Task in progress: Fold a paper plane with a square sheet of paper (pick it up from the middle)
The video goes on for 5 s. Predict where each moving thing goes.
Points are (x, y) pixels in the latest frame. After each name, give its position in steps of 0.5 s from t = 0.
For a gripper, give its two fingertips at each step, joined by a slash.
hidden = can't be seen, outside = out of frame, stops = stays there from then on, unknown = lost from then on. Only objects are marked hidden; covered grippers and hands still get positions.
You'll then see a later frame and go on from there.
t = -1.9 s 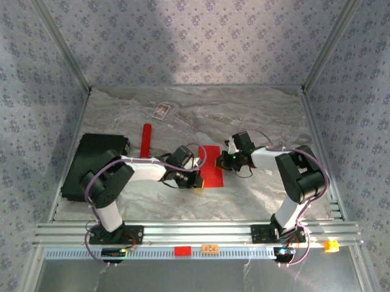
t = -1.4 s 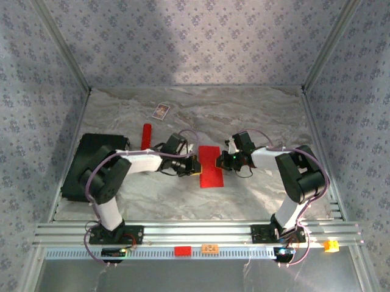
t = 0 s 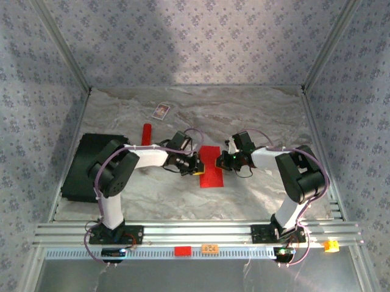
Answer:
robot's left gripper: (204, 172)/(204, 172) (202, 174)/(202, 174) (204, 169)/(204, 169) (203, 164)/(203, 164) (203, 162)/(203, 162) (206, 154)/(206, 154) stops
robot's right gripper: (217, 165)/(217, 166) (217, 166)/(217, 166) (217, 165)/(217, 166) (217, 165)/(217, 166) (217, 165)/(217, 166) (217, 165)/(217, 166) (217, 165)/(218, 166) (221, 172)/(228, 177) (219, 180)/(227, 185) (217, 177)/(222, 182) (215, 171)/(220, 176)

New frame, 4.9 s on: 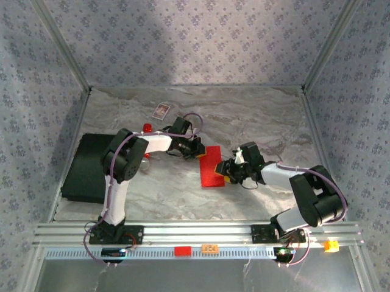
robot's left gripper: (205, 155)/(205, 155) (206, 155)/(206, 155) (203, 147)/(211, 144) (200, 158)/(208, 158) (212, 175)/(221, 184) (214, 175)/(222, 188) (214, 174)/(221, 184) (217, 178)/(218, 180) (215, 173)/(215, 173) (209, 164)/(210, 164) (209, 149)/(210, 149)
robot's right gripper: (215, 171)/(220, 176) (217, 170)/(219, 172) (218, 168)/(218, 168) (216, 165)/(217, 167) (216, 163)/(218, 165) (216, 163)/(218, 165) (217, 163)/(218, 164) (217, 163)/(218, 164) (227, 159)/(229, 161) (222, 165)/(224, 167) (221, 168)/(223, 171)

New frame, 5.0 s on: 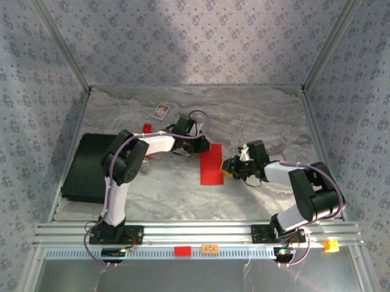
robot's left gripper: (209, 149)/(210, 149) (207, 152)/(208, 151) (207, 151)/(208, 151) (207, 151)/(208, 151) (207, 152)/(209, 151) (207, 153)/(212, 153) (218, 175)/(226, 186) (212, 174)/(221, 186) (213, 175)/(217, 180) (215, 177)/(215, 177) (214, 171)/(214, 171)
robot's right gripper: (221, 168)/(223, 171) (220, 171)/(224, 175) (219, 171)/(224, 175) (217, 170)/(221, 174) (217, 164)/(219, 166) (217, 163)/(218, 164) (219, 164)/(219, 164) (218, 163)/(219, 164) (218, 163)/(219, 164) (218, 162)/(219, 164) (228, 159)/(230, 162)

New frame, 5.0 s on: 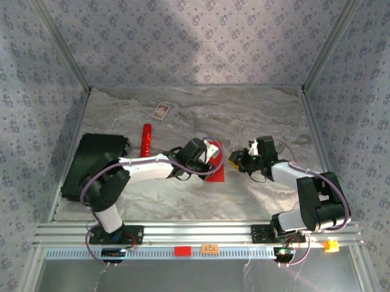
robot's right gripper: (228, 159)/(230, 162) (221, 169)/(222, 169) (218, 168)/(219, 168) (218, 168)/(219, 169) (218, 168)/(219, 168) (218, 168)/(219, 168) (218, 168)/(219, 169) (220, 175)/(221, 175) (225, 175)/(226, 175) (219, 172)/(220, 173) (221, 174)/(222, 174)

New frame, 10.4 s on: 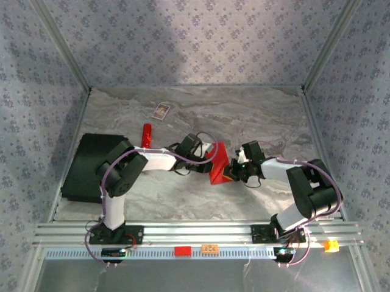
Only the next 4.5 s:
robot's right gripper: (223, 174)/(224, 175) (223, 174)/(224, 175) (223, 174)/(224, 175) (222, 169)/(222, 170) (217, 164)/(218, 164) (218, 167)/(218, 168) (221, 161)/(222, 161) (226, 162)/(226, 163) (226, 163)/(227, 164) (224, 159)/(225, 160)

